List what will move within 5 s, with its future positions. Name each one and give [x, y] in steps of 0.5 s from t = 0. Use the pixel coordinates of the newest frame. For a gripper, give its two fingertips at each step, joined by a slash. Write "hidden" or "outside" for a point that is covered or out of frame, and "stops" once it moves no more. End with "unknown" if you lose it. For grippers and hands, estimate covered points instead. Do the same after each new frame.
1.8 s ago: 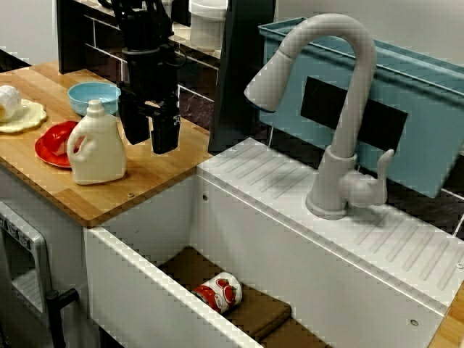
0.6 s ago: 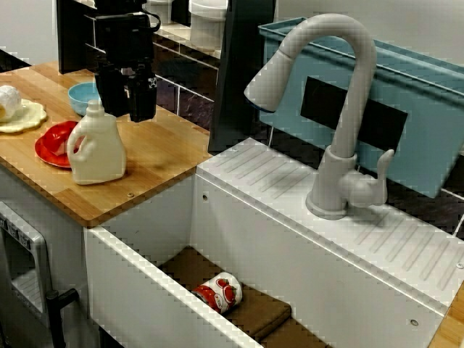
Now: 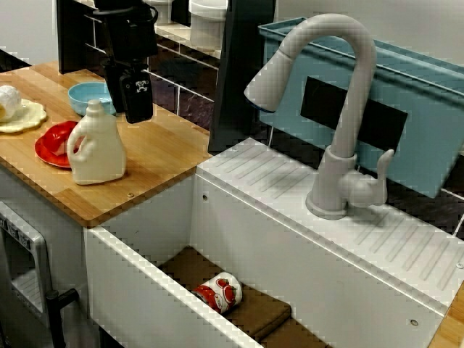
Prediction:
white plastic jug: [97, 149] [97, 149] [97, 149] [97, 149] [97, 149] [109, 129] [136, 116] [171, 129] [185, 128] stops
black robot gripper: [123, 111]/[139, 121] [115, 108]/[129, 120] [95, 104]/[115, 119] [84, 119]/[105, 131] [83, 128]/[101, 139] [95, 109]/[112, 118] [121, 95]/[140, 102] [153, 116]/[176, 123] [159, 131]/[186, 139] [151, 127]/[177, 134] [143, 122]/[168, 129]

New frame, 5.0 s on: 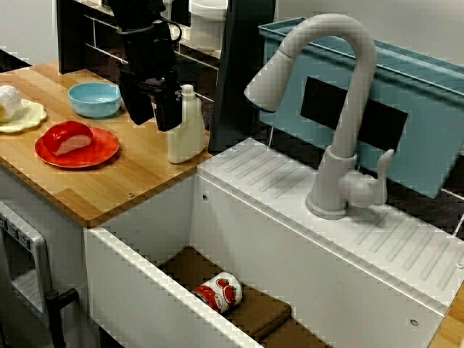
red and white toy sushi: [67, 138] [67, 138] [67, 138] [63, 135] [59, 133] [59, 133] [59, 133] [59, 133] [59, 133] [58, 133] [61, 130]
black robot gripper: [143, 122]/[168, 129] [117, 119]/[139, 130] [93, 123]/[115, 137] [79, 126]/[101, 140] [70, 120]/[93, 132] [61, 108]/[83, 120] [51, 105]/[73, 117] [42, 115]/[65, 128] [41, 121]/[64, 134] [40, 129]/[64, 143] [45, 131]/[66, 144]

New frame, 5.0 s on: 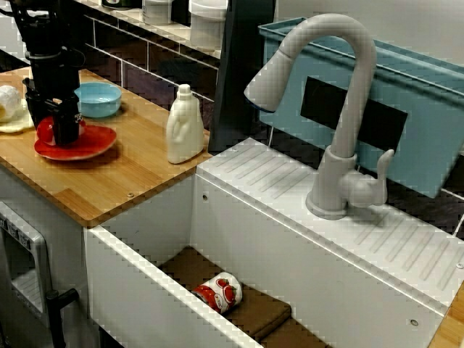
red and white toy sushi: [61, 130] [66, 117] [74, 101] [82, 85] [87, 79] [88, 88] [87, 94] [97, 96] [103, 96] stops
black robot gripper: [45, 131]/[66, 144] [50, 119]/[72, 131] [58, 105]/[82, 115] [67, 90]/[92, 99] [72, 87]/[98, 94] [71, 99]/[98, 106] [70, 108]/[96, 115] [71, 108]/[97, 116] [69, 110]/[94, 119] [65, 116]/[88, 126] [69, 127]/[86, 135]

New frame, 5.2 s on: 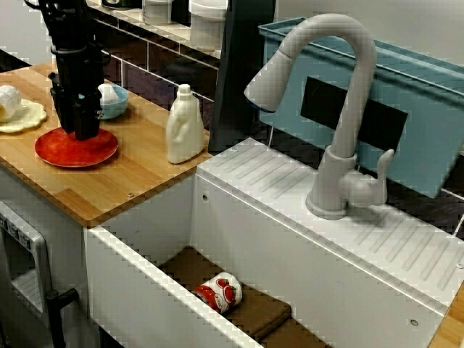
red plate: [76, 146] [76, 146] [76, 146] [83, 149] [97, 152] [120, 155] [125, 159] [120, 159] stops
black robot gripper: [71, 132]/[86, 139] [74, 139]/[83, 142] [80, 141]/[87, 144] [90, 150]/[97, 153] [107, 157]/[115, 160] [135, 161]/[142, 164] [139, 165]/[151, 170] [125, 161]/[146, 170] [103, 148]/[126, 158] [84, 136]/[107, 145] [65, 124]/[89, 131]

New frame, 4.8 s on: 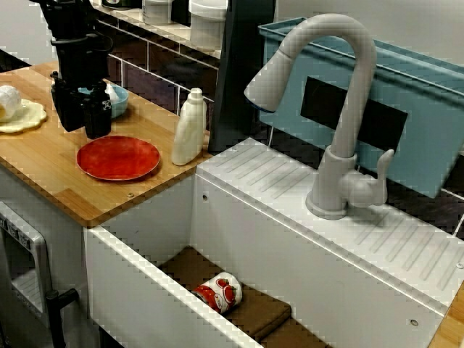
black robot gripper: [74, 129]/[97, 137] [52, 117]/[76, 123] [27, 113]/[52, 119] [16, 108]/[40, 116] [6, 103]/[29, 112] [0, 91]/[19, 101] [0, 90]/[14, 100] [0, 95]/[8, 105] [0, 95]/[5, 105] [0, 95]/[1, 105] [0, 99]/[1, 109]

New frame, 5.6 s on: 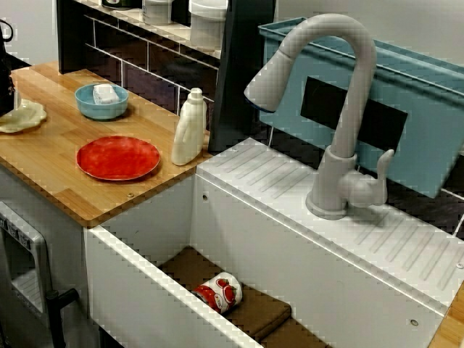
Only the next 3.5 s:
toy ice cream cone: [4, 104] [9, 107] [9, 106] [24, 102] [43, 108] [70, 123] [92, 123] [104, 122]
black robot gripper: [0, 105]/[2, 116] [0, 112]/[6, 121] [0, 111]/[5, 120] [8, 107]/[22, 115] [23, 112]/[43, 120] [49, 126]/[70, 134] [72, 127]/[92, 136] [83, 126]/[104, 135]

